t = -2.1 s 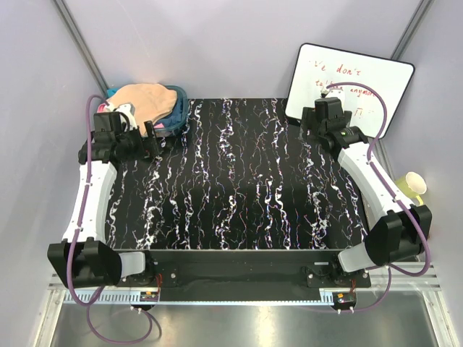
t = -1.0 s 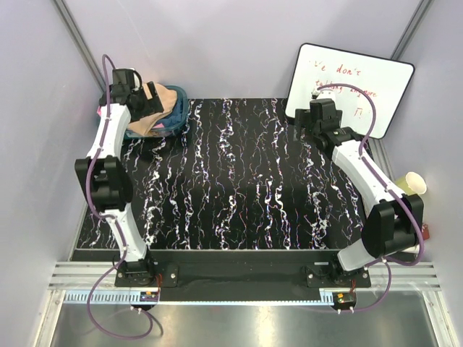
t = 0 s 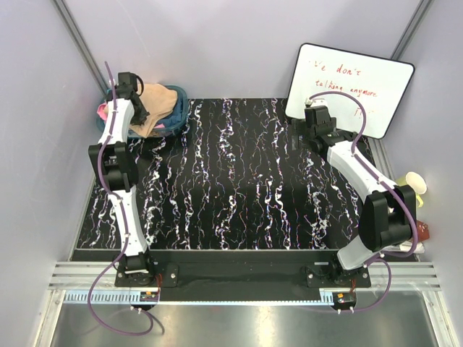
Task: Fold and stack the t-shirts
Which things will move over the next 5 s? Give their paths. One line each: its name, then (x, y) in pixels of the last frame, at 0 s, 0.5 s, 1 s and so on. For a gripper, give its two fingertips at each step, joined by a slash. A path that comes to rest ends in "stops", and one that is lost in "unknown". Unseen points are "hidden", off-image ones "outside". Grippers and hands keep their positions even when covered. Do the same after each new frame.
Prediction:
tan t-shirt: (142, 106) (145, 106) (188, 103) (266, 139) (257, 197) (257, 197) (257, 197) (257, 197) (253, 198) (240, 196) (221, 196)
robot's left gripper: (142, 123)/(142, 123) (143, 115)/(143, 115) (176, 77)/(176, 77) (258, 137)/(259, 137) (216, 202)/(233, 204) (244, 182)/(263, 194) (265, 218)/(279, 237) (279, 214)/(290, 233) (269, 203)/(269, 203) (196, 188)/(197, 188) (150, 191)/(150, 190)
robot's right gripper: (298, 143)/(323, 142) (297, 149)/(322, 149) (299, 147)/(324, 148) (329, 127)/(353, 133) (315, 140)/(339, 146) (312, 146)/(335, 154) (319, 148)/(342, 157) (332, 147)/(354, 157) (325, 152)/(346, 162) (284, 168)/(306, 172) (275, 179)/(295, 181)

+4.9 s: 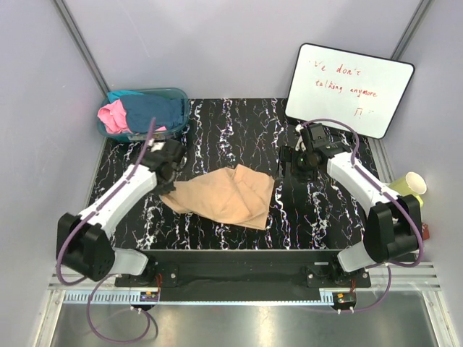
tan t-shirt: (224, 196) (202, 197) (202, 197) (202, 197) (202, 197) (205, 198) (195, 194) (194, 194) (194, 194) (193, 194) (207, 194)
robot's left gripper: (159, 193)/(159, 193) (125, 193)/(137, 190) (187, 170)/(213, 173) (224, 201)/(243, 214) (225, 210)/(235, 218) (214, 190)/(214, 190) (145, 165)/(145, 165) (142, 165)/(142, 165) stops
robot's right gripper: (276, 178)/(296, 181) (265, 186)/(285, 188) (263, 190)/(283, 191) (262, 188)/(282, 191) (261, 183)/(282, 186) (257, 183)/(277, 186) (220, 174)/(239, 173) (216, 187)/(233, 184) (216, 189)/(220, 189) (228, 186)/(228, 186) (297, 178)/(297, 178)

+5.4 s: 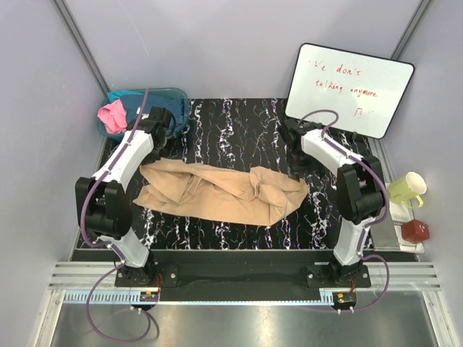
tan t-shirt: (221, 193) (221, 193) (221, 193) (221, 193) (218, 191) (216, 190) (216, 191) (216, 191) (218, 189) (226, 179) (228, 193)
robot's left gripper: (139, 164)/(139, 164) (140, 163)/(140, 163) (140, 165)/(141, 165) (141, 164)/(141, 164) (138, 156)/(139, 156) (139, 152)/(139, 152) (140, 158)/(140, 158) (140, 158)/(140, 158) (140, 159)/(140, 159) (135, 149)/(135, 149) (141, 172)/(141, 172)
robot's right gripper: (300, 180)/(321, 178) (267, 170)/(286, 170) (254, 192)/(267, 190) (289, 200)/(289, 200) (286, 192)/(291, 191) (255, 173)/(269, 171) (237, 159)/(250, 159) (245, 178)/(253, 176) (257, 162)/(257, 162) (294, 135)/(294, 135) (303, 194)/(303, 194)

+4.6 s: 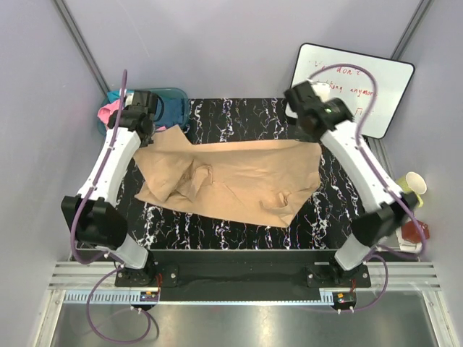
tan t-shirt: (228, 177) (229, 197) stops
robot's left gripper: (133, 146)/(133, 146) (143, 182)/(143, 182) (141, 185)/(167, 181) (161, 177)/(180, 177) (166, 169)/(170, 169) (125, 185)/(144, 176) (144, 188)/(150, 184) stops
robot's right gripper: (309, 138)/(309, 138) (298, 206)/(301, 206) (287, 200)/(305, 205) (287, 199)/(304, 203) (286, 199)/(303, 204) (284, 200)/(301, 204) (282, 198)/(299, 201) (284, 198)/(301, 201) (289, 212)/(298, 213) (293, 216)/(301, 219) (297, 226)/(309, 232)

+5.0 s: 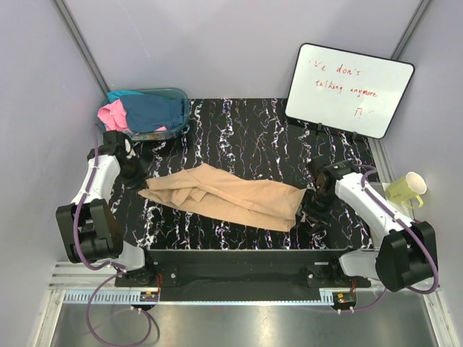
tan t-shirt: (229, 197) (229, 197) (229, 197) (229, 194) (227, 181) (216, 182) (224, 216) (231, 207) (241, 196) (242, 201) (242, 206)
robot's left gripper: (147, 186)/(147, 186) (149, 186)/(149, 186) (149, 187)/(149, 186) (148, 170)/(148, 170) (145, 132)/(145, 132) (105, 148)/(106, 148) (68, 162)/(68, 162) (154, 93)/(154, 93) (173, 118)/(174, 118) (175, 146)/(175, 146) (162, 164)/(162, 164)
robot's right gripper: (296, 226)/(310, 233) (295, 215)/(310, 227) (298, 223)/(299, 223) (301, 182)/(301, 182) (320, 135)/(320, 135) (353, 149)/(353, 149) (384, 166)/(384, 166) (333, 141)/(333, 141) (317, 125)/(317, 125) (316, 130)/(316, 130) (319, 160)/(319, 160)

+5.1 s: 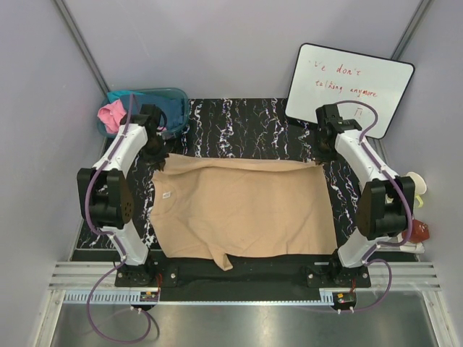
robot's left gripper: (161, 169)/(162, 168) (158, 178)/(158, 178) (156, 186)/(156, 186) (147, 195)/(161, 192) (163, 176)/(164, 176) (201, 166)/(201, 166) (200, 178)/(200, 178) (198, 197)/(198, 197) (200, 196)/(200, 196) (202, 176)/(202, 176) (190, 188)/(190, 188)
robot's right gripper: (319, 163)/(319, 163) (319, 178)/(319, 178) (320, 183)/(320, 183) (303, 175)/(327, 178) (298, 169)/(321, 173) (294, 170)/(317, 175) (294, 172)/(316, 176) (293, 174)/(315, 178) (292, 174)/(314, 179) stops

